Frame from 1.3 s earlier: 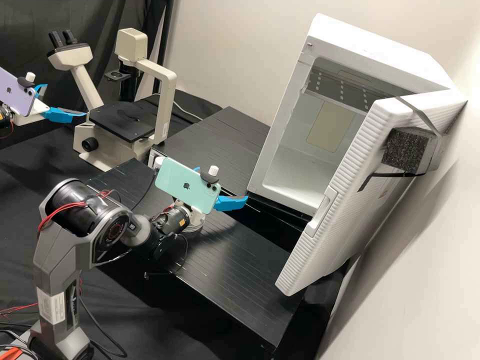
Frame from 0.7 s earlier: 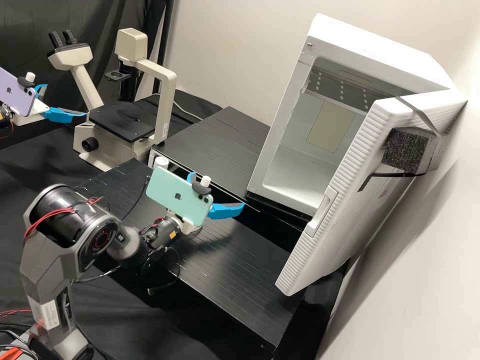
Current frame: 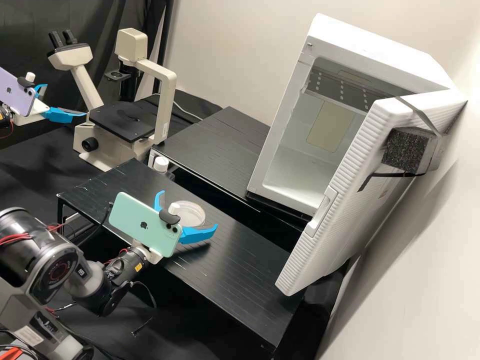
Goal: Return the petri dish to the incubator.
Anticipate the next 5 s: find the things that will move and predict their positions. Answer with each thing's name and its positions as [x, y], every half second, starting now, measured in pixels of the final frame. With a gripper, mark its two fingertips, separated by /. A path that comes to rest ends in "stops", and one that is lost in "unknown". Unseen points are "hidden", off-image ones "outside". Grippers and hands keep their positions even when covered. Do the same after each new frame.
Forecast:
clear petri dish: [187, 215] [187, 215] [187, 215] [186, 215] [186, 214] [199, 214] [258, 209] [305, 202] [319, 190] [315, 185] [312, 185]
robot's right gripper: [215, 228]/[162, 195] [209, 232]/[157, 203] [205, 227]/[166, 205] [204, 227]/[165, 204] [204, 227]/[166, 204] [213, 227]/[175, 203] [270, 237]/[236, 204] [328, 217]/[293, 184] [344, 203]/[310, 172] [334, 195]/[300, 168] [331, 198]/[299, 172]

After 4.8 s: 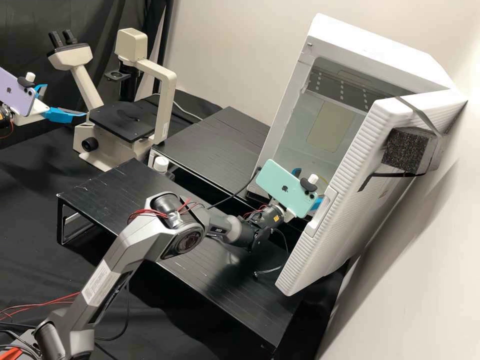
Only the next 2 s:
robot's right gripper: [331, 198]/[299, 171] [330, 196]/[297, 170] [332, 199]/[288, 167] [331, 200]/[287, 168] [326, 212]/[280, 176]

